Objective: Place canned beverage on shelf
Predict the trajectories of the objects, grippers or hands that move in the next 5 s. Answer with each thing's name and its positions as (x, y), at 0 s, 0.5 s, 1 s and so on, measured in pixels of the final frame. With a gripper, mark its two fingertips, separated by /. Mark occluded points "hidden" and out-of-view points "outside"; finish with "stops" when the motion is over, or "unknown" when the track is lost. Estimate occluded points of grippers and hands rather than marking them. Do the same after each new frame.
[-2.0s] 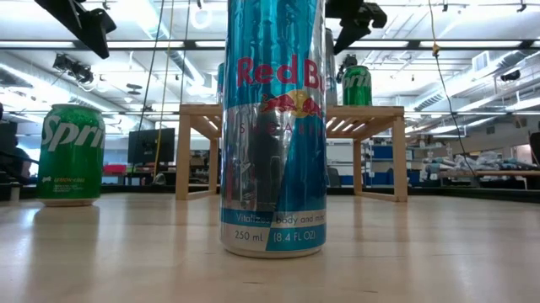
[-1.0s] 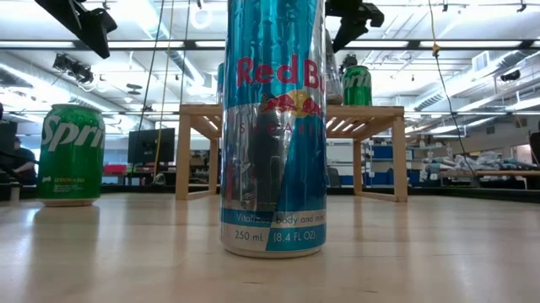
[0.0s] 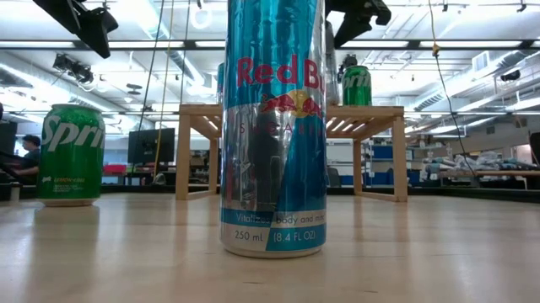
slim silver can: (321, 62) (317, 62) (312, 66) (312, 68) hidden hidden (312, 70) stops
robot's right gripper: (307, 52)/(331, 54) (305, 58)/(329, 60) (303, 66)/(326, 66) (303, 66)/(326, 67) (306, 75)/(331, 75) (306, 77)/(333, 77) (308, 77)/(334, 76) (308, 72)/(334, 72) (311, 42)/(336, 47) outside/(324, 11) outside

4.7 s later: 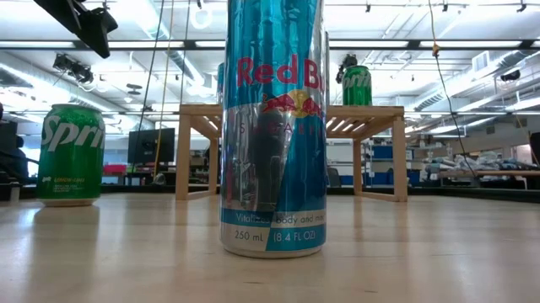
robot's left gripper: (106, 57)/(77, 32) (107, 60)/(86, 36) (92, 62)/(77, 34) (92, 60)/(81, 29) (64, 44)/outside outside outside outside outside outside outside

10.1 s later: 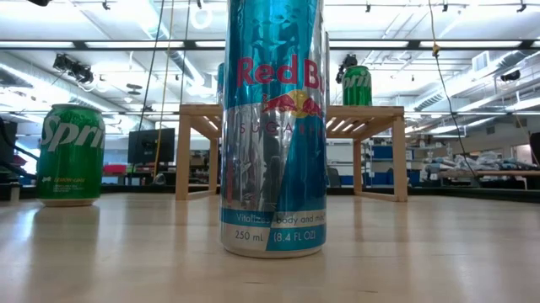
red Fanta can: hidden hidden (46, 35) (110, 48) (170, 56) (200, 49) (220, 50) (232, 58) (234, 64) hidden hidden
robot's left gripper: outside outside (19, 40)/outside (128, 37)/(114, 3) (170, 46)/(165, 25) (191, 39)/(191, 21) (220, 49)/(219, 35) (225, 47)/(225, 34) (228, 55)/(228, 40) (240, 51)/(239, 35) (241, 64)/(239, 49)
robot's right gripper: outside outside outside outside outside outside outside/(289, 4) outside/(289, 3) outside/(288, 1) outside outside

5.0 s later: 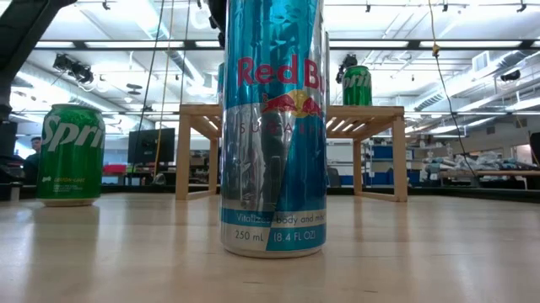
robot's left gripper: (241, 64)/(239, 49) (240, 65)/(239, 51) (239, 66)/(238, 53) (240, 66)/(239, 53) (241, 66)/(239, 53) (242, 66)/(241, 53) (244, 65)/(243, 52) (248, 67)/(248, 54) (246, 72)/(246, 58) (243, 72)/(243, 58) (232, 58)/(233, 42)

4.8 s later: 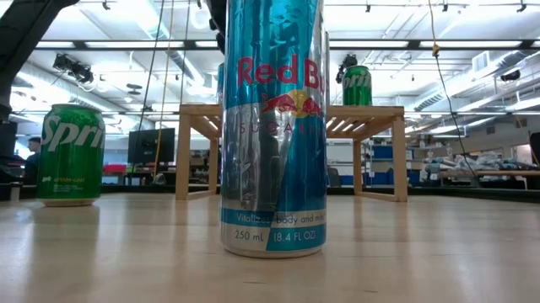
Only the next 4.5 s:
robot's left gripper: (238, 69)/(238, 54) (223, 34)/(223, 13) outside outside outside outside stops
robot's right gripper: outside outside outside outside outside outside (202, 4)/(245, 18) (226, 38)/(271, 42) (234, 48)/(276, 54) (234, 56)/(274, 61)

